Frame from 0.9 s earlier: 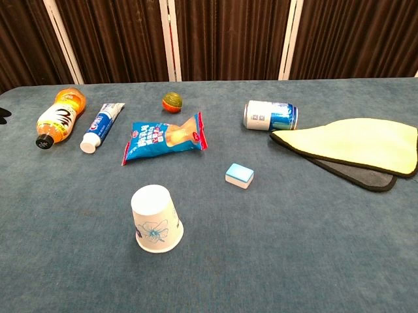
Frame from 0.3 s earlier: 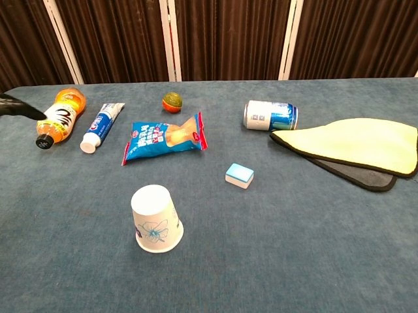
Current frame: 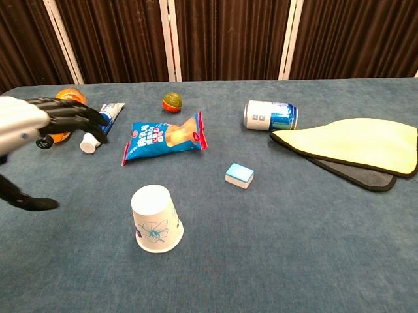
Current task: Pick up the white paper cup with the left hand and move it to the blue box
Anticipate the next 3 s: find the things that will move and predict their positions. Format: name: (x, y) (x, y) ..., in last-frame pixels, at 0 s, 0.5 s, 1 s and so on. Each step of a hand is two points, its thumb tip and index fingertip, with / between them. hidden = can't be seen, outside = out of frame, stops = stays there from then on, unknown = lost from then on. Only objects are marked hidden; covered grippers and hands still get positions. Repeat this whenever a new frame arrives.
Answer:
white paper cup with flower print: (157, 219) (157, 219) (163, 213) (185, 163) (219, 159) (237, 165) (239, 167)
left robot hand: (57, 205)/(106, 142) (123, 225)/(166, 176) (150, 223)/(182, 190) (177, 172)/(203, 144) (210, 166)/(232, 139) (230, 179)/(260, 134) (208, 183)/(251, 115)

